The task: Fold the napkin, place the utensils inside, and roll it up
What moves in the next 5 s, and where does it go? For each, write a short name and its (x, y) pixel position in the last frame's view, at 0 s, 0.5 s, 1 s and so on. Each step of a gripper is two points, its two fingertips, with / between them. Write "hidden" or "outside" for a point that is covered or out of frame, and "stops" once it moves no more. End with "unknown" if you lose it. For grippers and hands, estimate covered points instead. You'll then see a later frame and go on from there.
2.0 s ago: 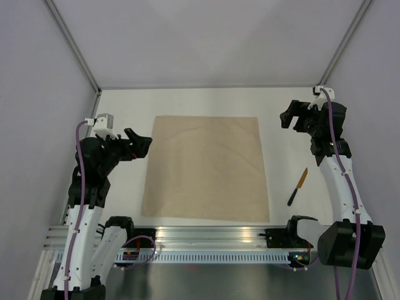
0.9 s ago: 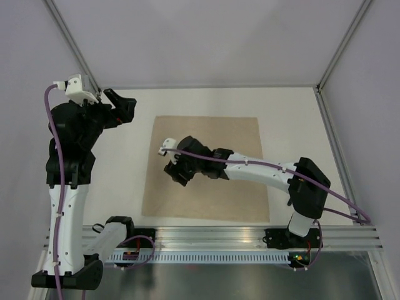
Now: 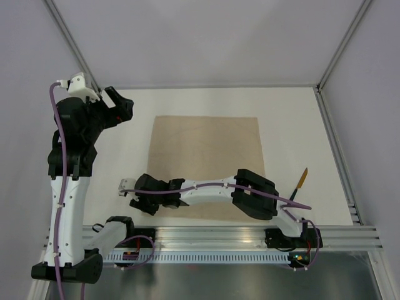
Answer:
beige cloth napkin: (206, 168) (206, 168) (206, 168) (207, 167) (212, 163) (221, 157) (224, 154) (226, 152) (227, 151) (230, 149) (232, 148)
robot's left gripper: (109, 108)/(131, 101) (108, 109)/(130, 102) (108, 113)/(130, 106) (107, 117)/(130, 111) (110, 126)/(132, 121) (112, 133)/(134, 128) (114, 137)/(136, 132) (116, 138)/(137, 134) stops
robot's right gripper: (143, 210)/(145, 203) (142, 216)/(144, 209) (143, 210)/(143, 210) (143, 197)/(143, 197) (183, 158)/(183, 158) (221, 134)/(221, 134) (238, 127)/(238, 127) (247, 124)/(247, 124) (249, 118)/(249, 118) (254, 115)/(254, 115) (257, 114)/(257, 114)

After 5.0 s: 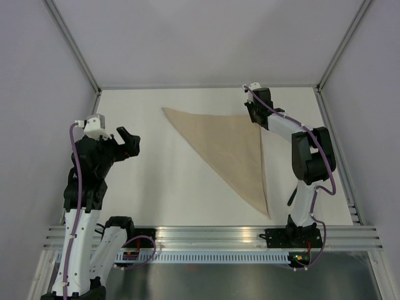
gold knife with dark handle: (298, 186) (298, 186) (298, 186) (298, 186) (298, 186) (298, 186) (298, 186) (298, 186) (298, 186) (298, 186) (294, 179)
robot's left gripper: (117, 141)/(138, 136) (117, 141)/(138, 136) (117, 141)/(138, 136) (117, 141)/(138, 137) (123, 141)/(144, 139) (126, 142)/(146, 141) stops
robot's right gripper: (257, 114)/(257, 114) (258, 112)/(258, 112) (259, 112)/(259, 112) (258, 114)/(266, 111) (280, 122)/(292, 120) (295, 165)/(306, 163) (295, 185)/(304, 182) (293, 195)/(302, 192) (292, 194)/(301, 192) (290, 191)/(298, 190) (287, 184)/(295, 184)

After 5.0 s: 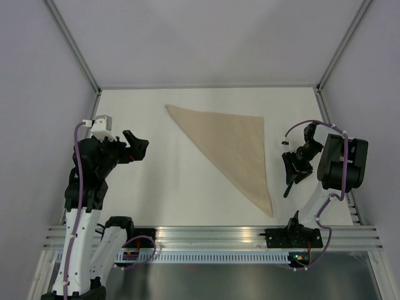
gold knife with dark handle: (293, 178) (292, 167) (288, 159) (289, 153) (292, 151) (293, 151) (293, 151) (293, 151) (291, 155) (289, 159) (288, 154)
robot's right gripper: (287, 183)/(295, 183) (286, 174)/(293, 172) (285, 166)/(289, 164) (289, 158)/(291, 157) (293, 155)/(297, 153) (293, 155)/(297, 153) (293, 155)/(295, 154) (294, 155)/(294, 155) (292, 159)/(292, 159) (291, 162)/(291, 162) (290, 157)/(290, 157)

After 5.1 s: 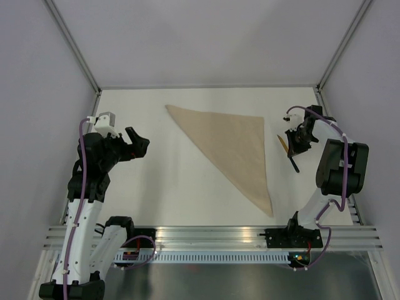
gold knife with dark handle: (288, 153) (268, 142) (241, 137) (217, 146) (210, 150) (211, 151) (212, 154) (212, 154) (211, 155) (210, 155) (207, 153)
robot's right gripper: (289, 155)/(289, 155) (271, 143)/(271, 143) (243, 139)/(243, 139) (219, 148)/(219, 148) (212, 153)/(212, 153) (213, 153)/(213, 153) (214, 156)/(214, 156) (214, 156)/(214, 156) stops

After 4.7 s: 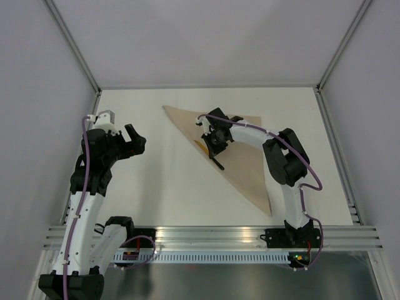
beige cloth napkin: (232, 146) (228, 143) (225, 141) stops
gold knife with dark handle: (209, 154) (205, 151) stops
robot's left gripper: (124, 143)/(144, 139) (124, 143)/(144, 139) (127, 139)/(146, 135) (134, 131)/(152, 127) (184, 142)/(200, 151) (223, 175)/(233, 194) (248, 191)/(253, 210) (257, 194)/(260, 212) (260, 201)/(262, 209) (261, 202)/(261, 203) (260, 197)/(260, 197)
robot's right gripper: (211, 156)/(211, 156) (208, 154)/(208, 154) (204, 151)/(205, 151) (200, 148)/(208, 143) (257, 107)/(267, 106) (272, 120)/(282, 121) (274, 122)/(283, 123) (275, 123)/(283, 124) stops

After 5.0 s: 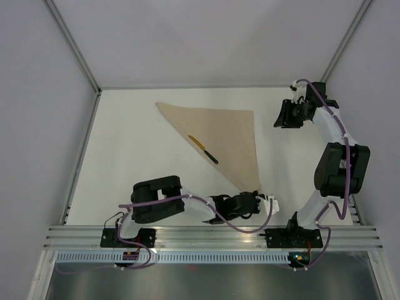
beige cloth napkin: (225, 141) (222, 134) (218, 132) stops
robot's left gripper: (260, 195)/(260, 195) (235, 146)/(235, 146) (204, 132)/(204, 132) (198, 133)/(198, 133) (193, 136)/(193, 136) (183, 134)/(189, 132) (166, 121)/(174, 117) (154, 108)/(163, 101) (156, 108)/(163, 103) (163, 105)/(163, 105) (170, 96)/(170, 96)
robot's right gripper: (275, 125)/(281, 126) (274, 125)/(280, 126) (274, 126)/(280, 127) (274, 127)/(280, 128) (274, 127)/(280, 128) (274, 127)/(280, 128) (269, 130)/(275, 130) (264, 132)/(270, 132) (263, 132)/(268, 132) (262, 133)/(267, 133) (246, 130)/(249, 130)

